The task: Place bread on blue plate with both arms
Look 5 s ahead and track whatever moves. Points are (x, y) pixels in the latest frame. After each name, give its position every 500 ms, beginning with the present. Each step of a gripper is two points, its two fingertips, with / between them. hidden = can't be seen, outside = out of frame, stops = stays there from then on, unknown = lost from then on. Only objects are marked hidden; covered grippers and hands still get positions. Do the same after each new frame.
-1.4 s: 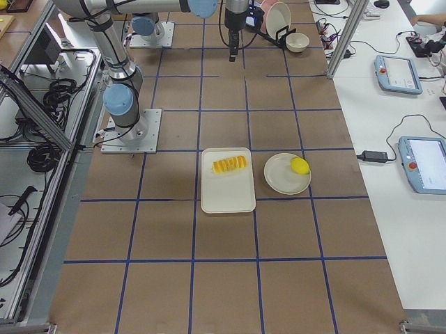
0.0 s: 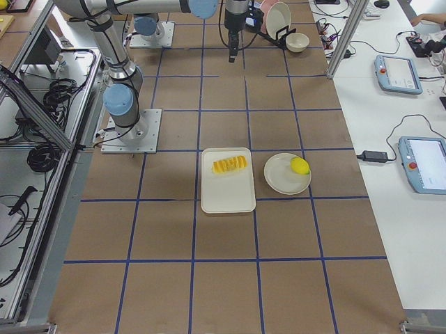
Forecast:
left gripper: (231, 63)/(232, 58) (232, 63)/(233, 59) (233, 63)/(233, 59) (233, 64)/(233, 60) (232, 64)/(233, 60) (232, 65)/(233, 61) (235, 69)/(236, 65) (235, 90)/(237, 85) (233, 131)/(237, 127) (230, 160)/(230, 153) (231, 167)/(231, 160)

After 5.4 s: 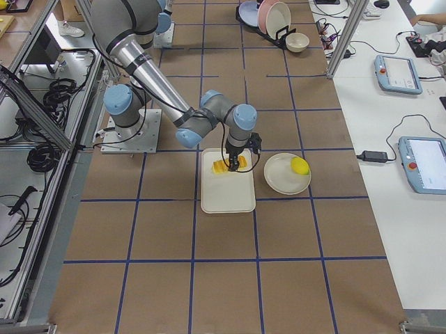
yellow ridged bread: (229, 164) (229, 164) (229, 164) (231, 163) (234, 154) (242, 129) (249, 105) (251, 90) (252, 83) (253, 77) (253, 76)
blue plate: (250, 14) (251, 11) (252, 8) hidden (247, 0) (247, 11) (248, 32) (251, 67) (251, 77) (250, 82) (250, 84)
left gripper: (233, 171)/(232, 164) (234, 171)/(233, 163) (235, 171)/(233, 163) (236, 168)/(235, 161) (240, 156)/(238, 150) (246, 130)/(244, 125) (251, 106)/(250, 100) (252, 91)/(252, 86) (254, 84)/(253, 79) (255, 78)/(255, 74) (255, 77)/(255, 73)
right gripper: outside outside outside outside outside outside (251, 24)/(250, 23) (252, 55)/(251, 58) (251, 64)/(251, 67) (250, 69)/(250, 72) (249, 70)/(249, 74)

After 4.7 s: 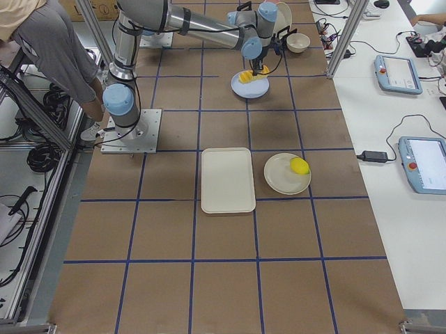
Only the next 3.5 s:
left gripper: (256, 76)/(255, 72) (255, 79)/(254, 74) (254, 81)/(253, 77) (260, 79)/(259, 74) (268, 74)/(268, 70) (277, 70)/(277, 65) (267, 65)/(268, 61) (255, 60)/(256, 56)

